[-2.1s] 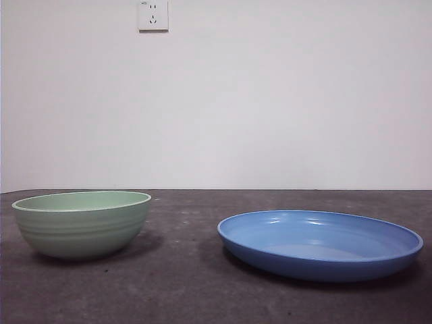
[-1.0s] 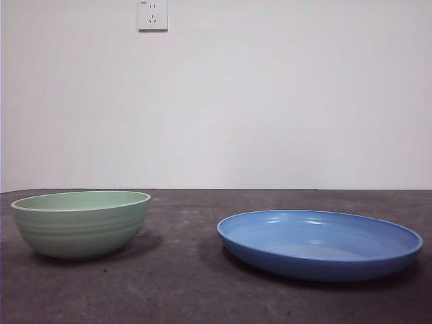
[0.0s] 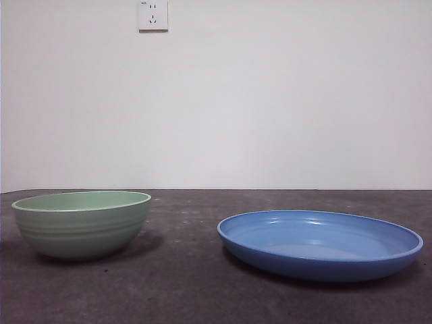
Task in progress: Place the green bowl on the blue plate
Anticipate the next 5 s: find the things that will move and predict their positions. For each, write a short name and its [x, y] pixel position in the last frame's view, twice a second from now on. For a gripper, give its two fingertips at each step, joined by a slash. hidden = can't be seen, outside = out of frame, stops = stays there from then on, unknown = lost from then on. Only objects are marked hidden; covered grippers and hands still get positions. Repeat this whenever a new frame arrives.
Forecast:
green bowl: [81, 225] [81, 225] [81, 225] [81, 225] [81, 225] [81, 225] [81, 225] [81, 225] [81, 225] [82, 220] [135, 170]
left gripper: outside outside outside outside outside [0, 51]/[48, 49] [0, 153]/[62, 151] [2, 213]/[66, 212] [15, 224]/[55, 222] [37, 214]/[44, 215] [90, 158]/[97, 159]

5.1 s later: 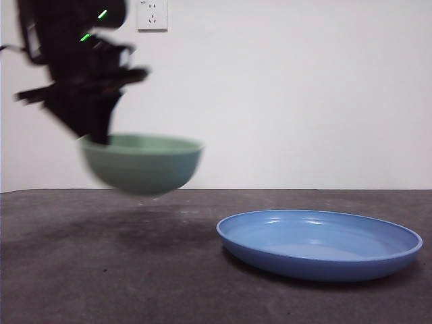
green bowl: [142, 164] [254, 153] [302, 186] [314, 213] [303, 218] stops
left gripper: [97, 151]/[103, 153] [204, 143]/[210, 144] [247, 177]/[254, 178] [257, 204]/[264, 205] [238, 195]/[266, 194] [196, 74]/[252, 60] outside outside outside outside outside

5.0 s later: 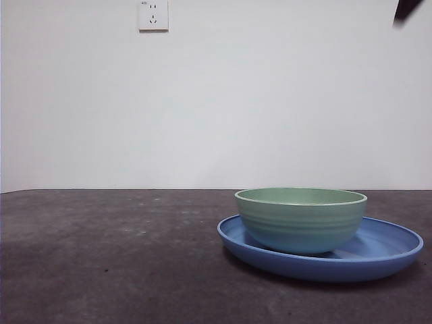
green bowl: [300, 220] [300, 220] [300, 220] [300, 220] [296, 214] [262, 178] [191, 181] [182, 207] [189, 215] stops
blue plate: [320, 245] [320, 245] [320, 245] [319, 245] [315, 238] [280, 200] [205, 204] [197, 231] [202, 238] stops
right gripper: [396, 26]/[431, 57] [374, 136]/[431, 167] [369, 195]/[414, 226] [373, 224]/[399, 239] [376, 234]/[384, 233] [340, 192]/[347, 190] [273, 195]/[280, 194] [267, 218]/[273, 217] [264, 215]/[282, 220] [303, 95]/[348, 118] outside

